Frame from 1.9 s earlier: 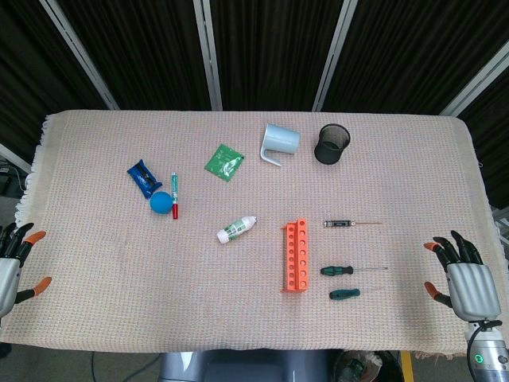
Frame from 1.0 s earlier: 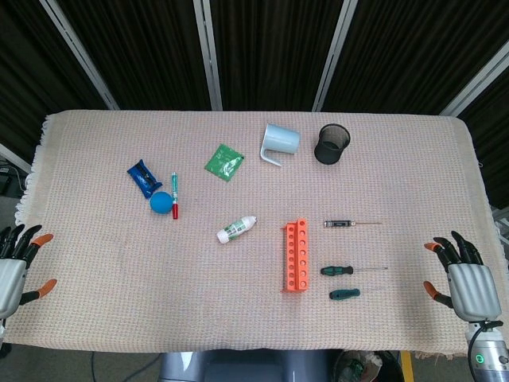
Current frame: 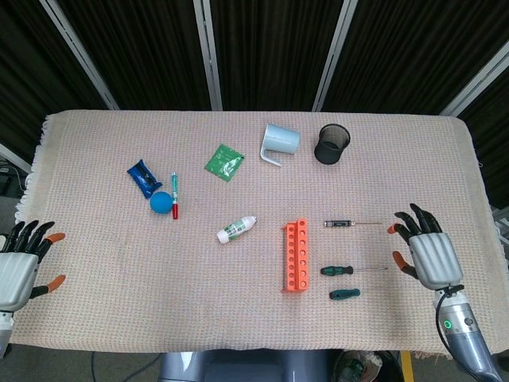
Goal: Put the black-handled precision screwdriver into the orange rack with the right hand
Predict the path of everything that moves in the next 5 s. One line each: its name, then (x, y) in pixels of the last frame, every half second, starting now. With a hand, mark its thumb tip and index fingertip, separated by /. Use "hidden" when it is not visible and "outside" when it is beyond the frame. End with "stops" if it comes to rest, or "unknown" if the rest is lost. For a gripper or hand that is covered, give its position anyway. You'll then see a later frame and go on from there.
black-handled precision screwdriver: (345, 224) (345, 224) (345, 224) (345, 224) (345, 224) (345, 224) (345, 223) (345, 222) (340, 221) (323, 224) (316, 227)
left hand: (64, 276)/(64, 236) (64, 272)/(65, 230) (64, 269)/(65, 228) (64, 269)/(65, 228) (62, 269)/(63, 228) (61, 269)/(61, 228) (60, 269)/(60, 228) (60, 270)/(60, 228) (62, 269)/(63, 228) (68, 268)/(70, 227) (71, 269)/(74, 227)
right hand: (394, 252)/(389, 231) (365, 236)/(357, 215) (347, 229)/(335, 205) (342, 230)/(335, 207) (338, 231)/(331, 210) (336, 232)/(330, 213) (335, 230)/(330, 216) (333, 227)/(329, 217) (331, 225)/(329, 216) (320, 230)/(320, 219) (314, 231)/(315, 219)

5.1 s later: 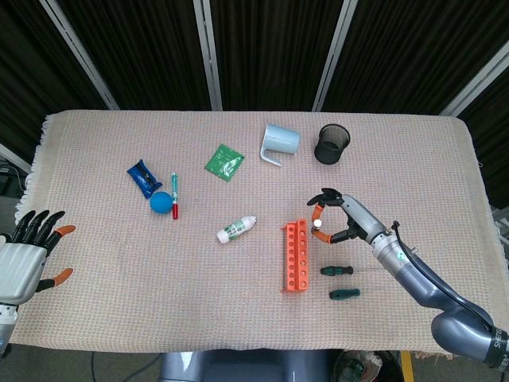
black-handled precision screwdriver: (315, 227) (310, 231) (305, 232) (303, 232) (304, 230) (307, 232) (306, 232) (306, 235) stops
right hand: (313, 231)/(314, 219) (308, 235)/(308, 223) (303, 237)/(303, 224) (301, 237)/(300, 224) (303, 235)/(302, 223) (305, 236)/(306, 223) (305, 237)/(305, 224) (304, 240)/(305, 227) stops

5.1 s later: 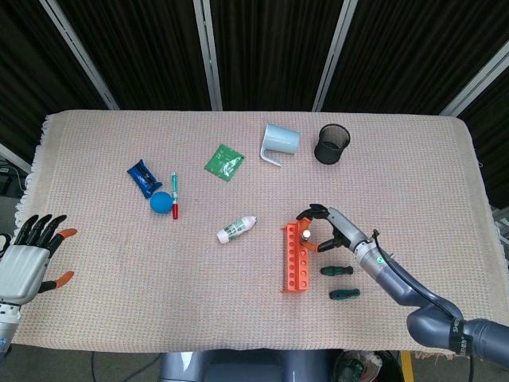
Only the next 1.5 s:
right hand: (302, 243)/(302, 230) (304, 247)/(302, 220) (317, 246)/(314, 197) (335, 237)/(333, 186)

